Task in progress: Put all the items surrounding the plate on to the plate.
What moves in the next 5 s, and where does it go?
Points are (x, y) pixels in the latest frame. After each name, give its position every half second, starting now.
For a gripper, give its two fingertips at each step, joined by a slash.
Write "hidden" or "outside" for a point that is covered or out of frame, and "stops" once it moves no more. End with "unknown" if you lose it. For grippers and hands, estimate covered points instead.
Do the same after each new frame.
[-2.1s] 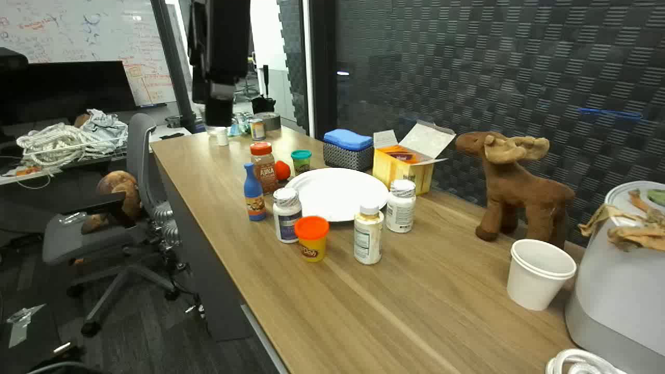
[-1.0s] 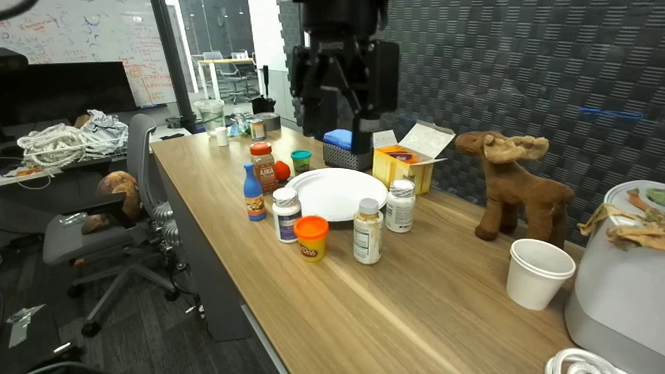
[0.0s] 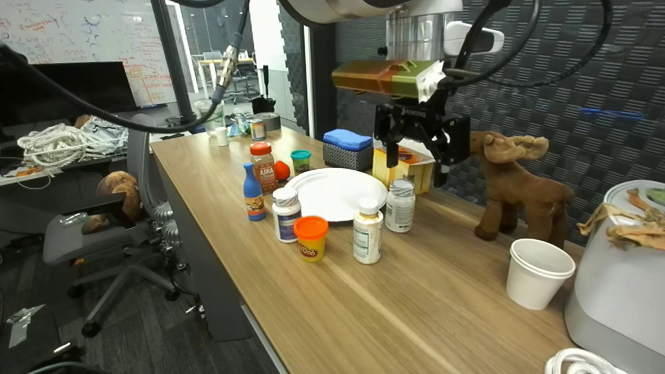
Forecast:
short white pill bottle: (400, 207) (400, 207) (400, 206) (402, 204) (415, 189) (377, 162) (353, 160) (355, 166) (356, 172) stops
gripper: (439, 186)/(394, 169) (433, 189)/(392, 169) (420, 201)/(380, 180) (410, 203)/(388, 192) (428, 184)/(407, 177) (381, 144)/(363, 139) (352, 164)/(336, 158) (361, 167)/(345, 162) (366, 168)/(347, 163) (380, 154)/(344, 145) (394, 134)/(353, 123)

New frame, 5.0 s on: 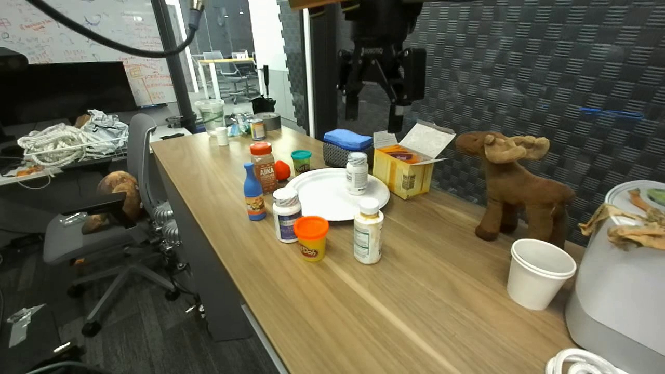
tall white pill bottle: (368, 233) (368, 233) (368, 233) (368, 233) (368, 231) (370, 208) (361, 160) (353, 176) stops
gripper: (394, 134)/(353, 123) (389, 175)/(350, 156) (391, 206)/(353, 180) (381, 223)/(348, 195) (376, 228)/(358, 213) (379, 205)/(361, 193) (368, 150)/(350, 143) (359, 169)/(343, 161) (360, 178)/(345, 170) (362, 176)/(347, 169) (366, 165)/(339, 154)

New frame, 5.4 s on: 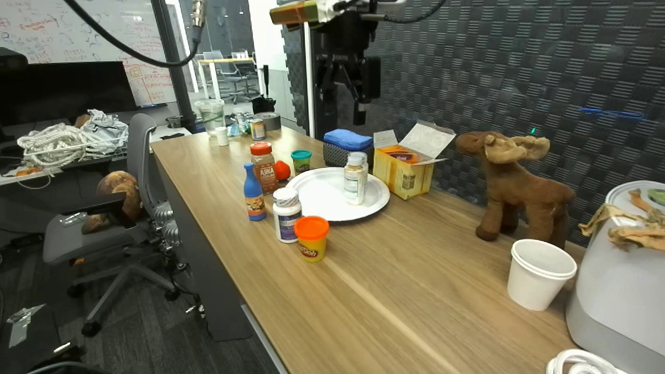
white bottle with purple label: (288, 216) (288, 216) (288, 216) (288, 216) (288, 216) (288, 216) (288, 216) (288, 216) (299, 214) (307, 178) (329, 169)
gripper: (359, 126)/(330, 116) (346, 122)/(319, 114) (355, 132)/(329, 124) (338, 162)/(323, 151) (307, 171)/(304, 156) (298, 208)/(300, 179) (293, 215)/(295, 184) (286, 211)/(286, 187) (295, 209)/(295, 196) (303, 167)/(301, 160) (329, 156)/(325, 149)

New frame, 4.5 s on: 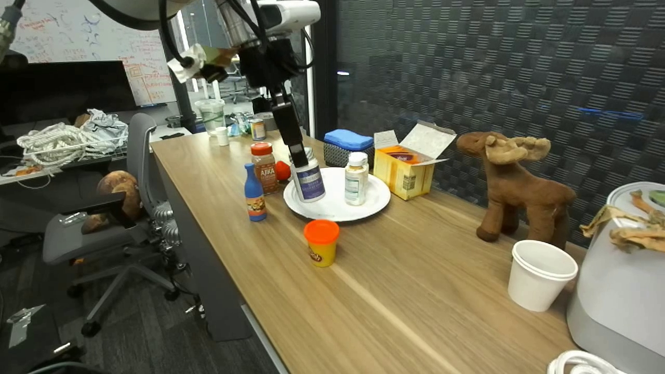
white bottle with purple label: (308, 176) (331, 169) (339, 174) (341, 183) (341, 192) stops
gripper: (303, 164)/(301, 157) (330, 158)/(325, 151) (339, 168)/(333, 160) (340, 176)/(334, 167) (341, 187)/(335, 177) (347, 178)/(332, 163) (343, 159)/(327, 143) (331, 204)/(319, 179) (335, 232)/(323, 199) (326, 247)/(314, 211) (323, 257)/(315, 230)

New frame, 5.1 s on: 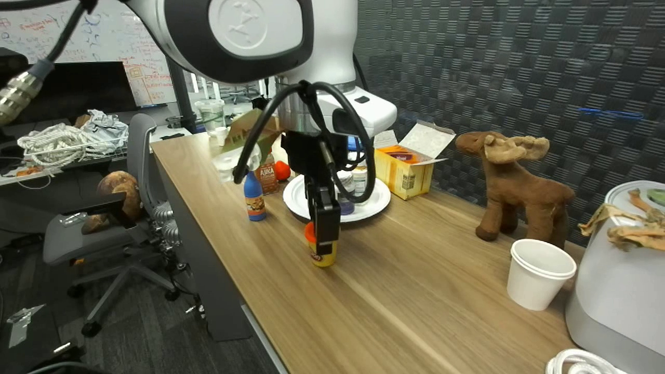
yellow Play-Doh tub with orange lid: (322, 243) (348, 209) (339, 166) (329, 127) (333, 144) (336, 161) (334, 168) (331, 174) stops
gripper: (324, 254)/(317, 232) (350, 218)/(342, 201) (355, 130)/(348, 123) (329, 129)/(323, 122) (332, 145)/(327, 136) (339, 165)/(334, 155) (335, 171)/(330, 161) (332, 179)/(327, 169) (331, 177)/(322, 162) (323, 152)/(312, 137) (294, 143)/(285, 133)

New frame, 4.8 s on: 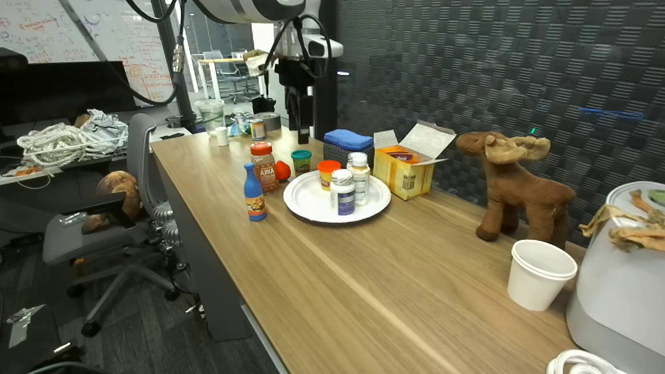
gripper: (304, 144)/(295, 131) (285, 142)/(278, 135) (276, 140)/(271, 131) (262, 143)/(254, 131) (266, 144)/(258, 132) (268, 148)/(261, 136) (273, 150)/(268, 142) (270, 148)/(266, 141) (269, 150)/(261, 139) (266, 158)/(258, 147) (267, 160)/(264, 153)

